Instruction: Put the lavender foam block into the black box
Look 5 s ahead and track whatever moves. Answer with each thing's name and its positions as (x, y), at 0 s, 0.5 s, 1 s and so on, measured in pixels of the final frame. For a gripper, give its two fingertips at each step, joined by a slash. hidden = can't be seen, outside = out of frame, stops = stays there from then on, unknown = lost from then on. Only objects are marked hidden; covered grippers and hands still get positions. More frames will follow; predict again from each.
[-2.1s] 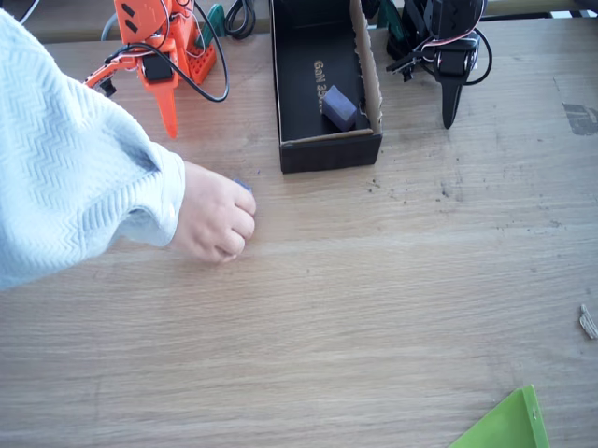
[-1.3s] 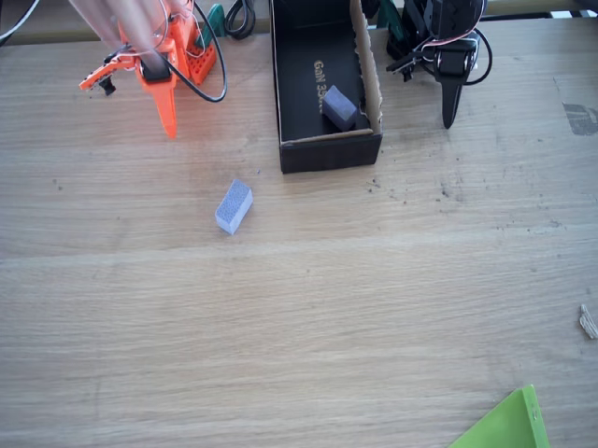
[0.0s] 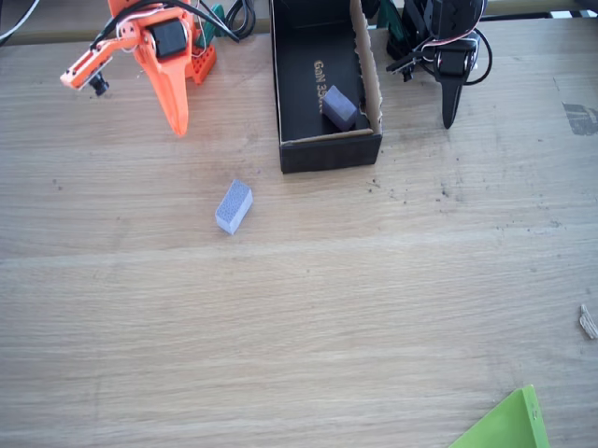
left gripper: (179, 135)/(183, 134) (199, 157)/(203, 157) (203, 150)/(208, 150) (208, 142)/(213, 143) (213, 137)/(219, 139) (221, 146)/(227, 148) (228, 154)/(238, 159) (224, 155)/(261, 174) (213, 161)/(247, 184) (213, 177)/(248, 204) (214, 190)/(245, 216)

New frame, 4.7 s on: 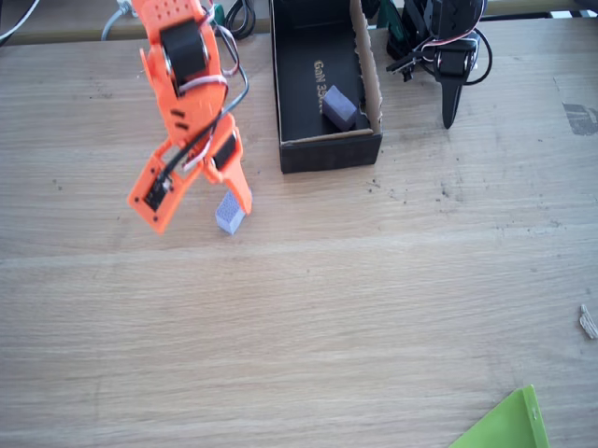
lavender foam block: (234, 206) (233, 205) (232, 196) (243, 154) (279, 107) (315, 61) (337, 33) (319, 37) (295, 56) (291, 61) (292, 62)
left gripper: (213, 184)/(249, 214) (216, 195)/(242, 218) (218, 196)/(237, 214) (228, 154)/(246, 168) (266, 108)/(285, 115) (303, 62)/(324, 61) (327, 35)/(348, 29) (310, 42)/(332, 37) (308, 48)/(345, 32) outside outside

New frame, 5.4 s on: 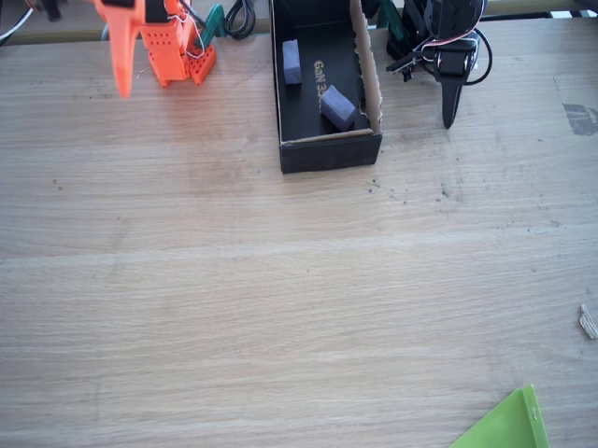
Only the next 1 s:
left gripper: (123, 97)/(127, 97) (146, 121)/(149, 121) (163, 140)/(167, 140)

